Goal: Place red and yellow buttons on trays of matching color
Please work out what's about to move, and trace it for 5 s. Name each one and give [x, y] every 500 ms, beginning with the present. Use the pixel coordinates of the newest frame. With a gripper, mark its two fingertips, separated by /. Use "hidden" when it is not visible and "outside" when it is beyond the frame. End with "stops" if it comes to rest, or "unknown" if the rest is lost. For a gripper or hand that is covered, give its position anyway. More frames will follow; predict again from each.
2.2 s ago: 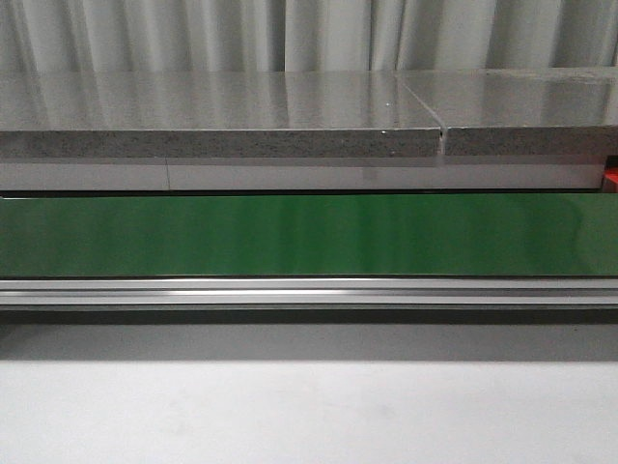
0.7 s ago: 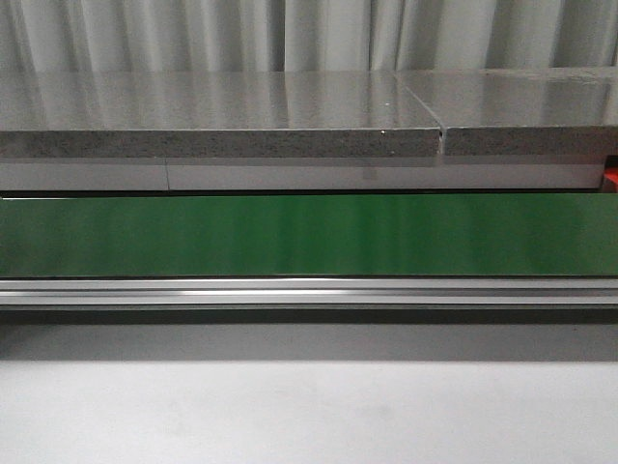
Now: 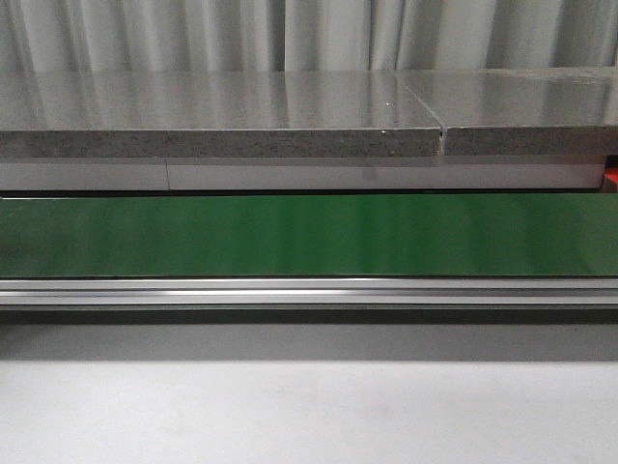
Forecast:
red mushroom push button: hidden hidden hidden [2, 200] [20, 199] [49, 198] [83, 198] [120, 198] [155, 198] [193, 197] [228, 197]

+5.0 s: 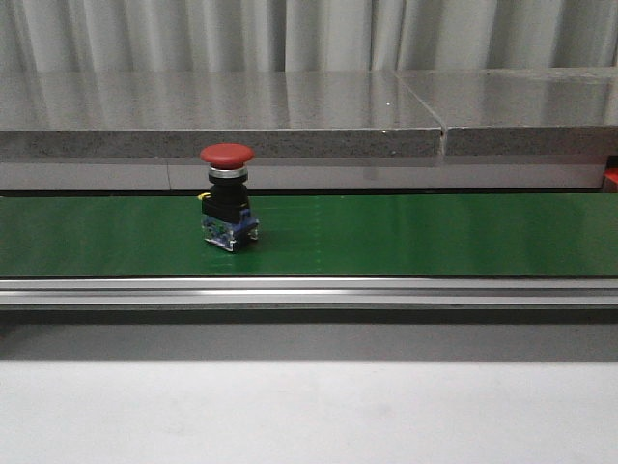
red mushroom push button: [228, 197] [261, 197] [298, 197] [335, 197] [371, 196] [408, 196] [445, 196] [484, 196] [520, 195] [560, 195] [595, 195]
yellow mushroom push button: hidden hidden hidden hidden hidden [6, 199] [24, 192] [55, 192] [87, 191] [123, 190] [156, 190]

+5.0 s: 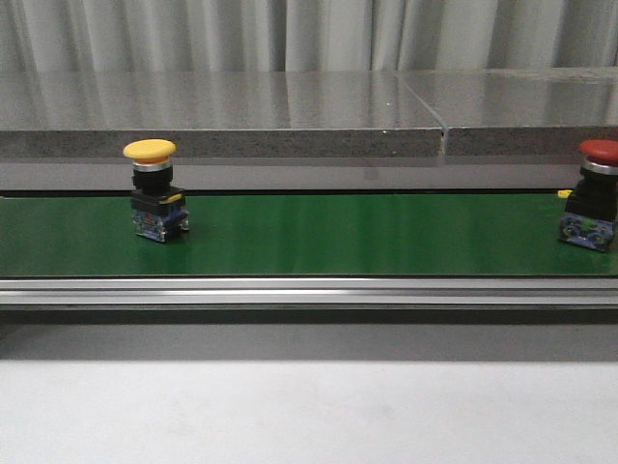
red mushroom push button: [595, 195] [613, 202] hidden hidden hidden hidden hidden hidden hidden hidden hidden
yellow mushroom push button: [156, 190] [194, 190] [230, 190] [265, 190] [298, 190] [332, 189] [367, 189] [402, 188] [438, 188] [479, 188] [518, 188]

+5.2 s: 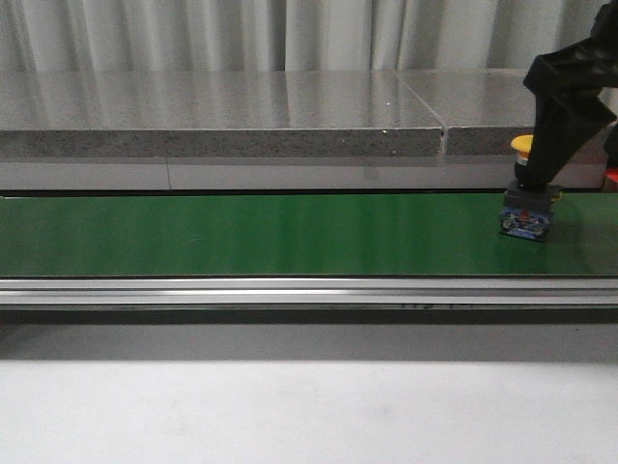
yellow mushroom push button: [533, 188] [567, 189] [593, 176] hidden hidden hidden hidden hidden hidden hidden hidden
robot's right gripper: [571, 168]/outside [559, 184]/[599, 179] outside outside outside outside outside outside outside outside outside

